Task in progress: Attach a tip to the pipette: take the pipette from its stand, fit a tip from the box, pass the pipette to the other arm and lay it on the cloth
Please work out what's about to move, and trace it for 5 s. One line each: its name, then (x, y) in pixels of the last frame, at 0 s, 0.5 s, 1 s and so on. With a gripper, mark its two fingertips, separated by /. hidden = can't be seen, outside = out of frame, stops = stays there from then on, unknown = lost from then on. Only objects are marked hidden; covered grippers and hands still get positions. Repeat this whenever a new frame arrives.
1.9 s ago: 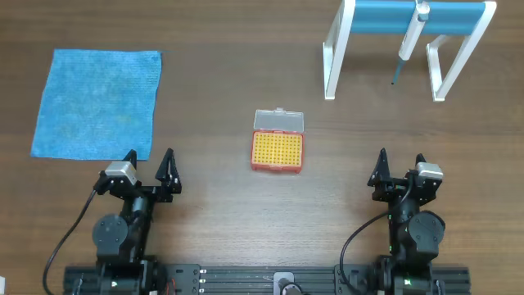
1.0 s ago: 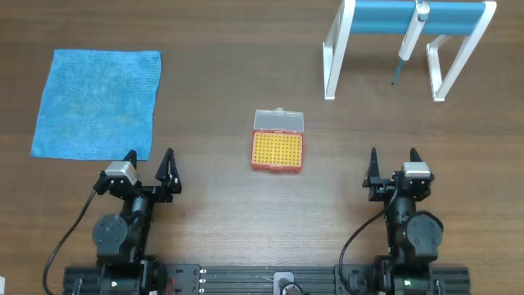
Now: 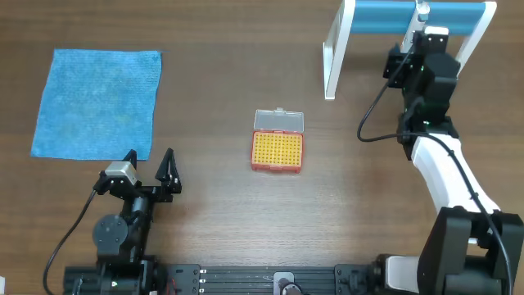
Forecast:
white and blue pipette: (412, 38) (412, 38) (413, 37) (419, 32) (324, 101) (285, 125) (280, 128) (273, 138) (270, 140) (269, 139) (268, 145)
right gripper: (396, 44)/(429, 47) (396, 45)/(425, 46) (404, 42)/(419, 43) (408, 37)/(425, 39) (307, 100)/(320, 99) (266, 129)/(278, 125) (263, 134)/(274, 129) (257, 144)/(268, 139) (255, 146)/(266, 140) (255, 145)/(266, 139) (254, 155)/(264, 148)

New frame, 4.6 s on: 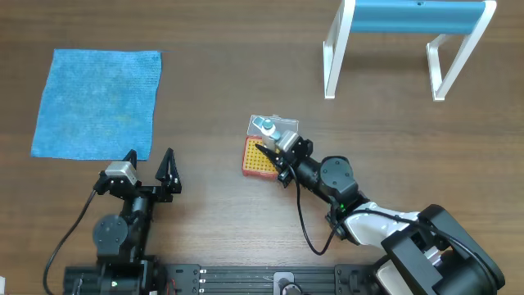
white and blue pipette: (269, 138) (267, 147) (265, 155) (264, 169) (264, 151) (265, 147) (265, 155) (264, 162) (259, 159) (249, 143) (197, 135)
yellow pipette tip: hidden hidden hidden (278, 216) (269, 215) (264, 223) (265, 233) (267, 243) (266, 239) (263, 221) (229, 209)
left gripper: (133, 150)/(169, 148) (133, 150)/(169, 148) (133, 150)/(169, 148) (133, 150)/(169, 148) (133, 150)/(169, 148) (185, 159)/(195, 161) (225, 147)/(229, 156) (266, 135)/(263, 152) (274, 124)/(271, 140) (256, 108)/(257, 117) (194, 103)/(197, 109)
right gripper: (255, 144)/(266, 139) (254, 158)/(263, 150) (252, 172)/(260, 161) (251, 193)/(256, 180) (248, 177)/(253, 169) (247, 174)/(253, 164) (247, 181)/(253, 171) (247, 188)/(252, 179) (260, 183)/(268, 174) (292, 162)/(307, 155) (317, 156)/(336, 150)

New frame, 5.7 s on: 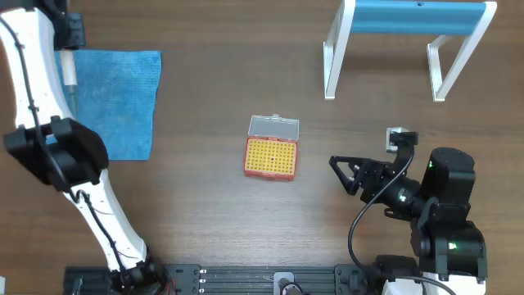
white and blue pipette: (68, 67) (94, 90) (93, 95) (99, 98) (100, 103) stops
left gripper: (65, 39)/(67, 44) (97, 67)/(98, 72) (91, 72)/(93, 77) (93, 77)/(106, 83) (74, 88)/(102, 92) (34, 95)/(59, 92) (83, 176)/(126, 172) (97, 195)/(155, 200) (102, 152)/(160, 168) (132, 141)/(177, 149) (129, 147)/(172, 149)
right gripper: (330, 161)/(349, 162) (336, 156)/(355, 162) (337, 154)/(358, 161) (337, 154)/(358, 161) (340, 155)/(368, 159) (350, 159)/(395, 152) (360, 204)/(413, 195) (366, 229)/(423, 219) stops

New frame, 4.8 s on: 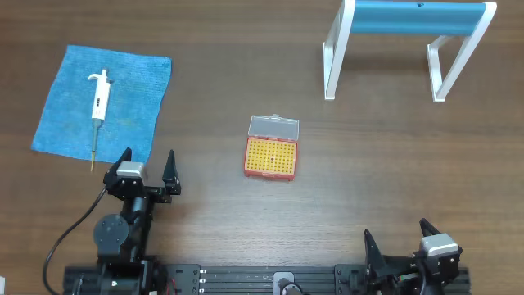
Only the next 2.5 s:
right gripper: (366, 229)/(423, 219) (366, 229)/(423, 219) (367, 192)/(424, 183) (360, 151)/(410, 143) (358, 153)/(407, 146) (358, 153)/(407, 146)

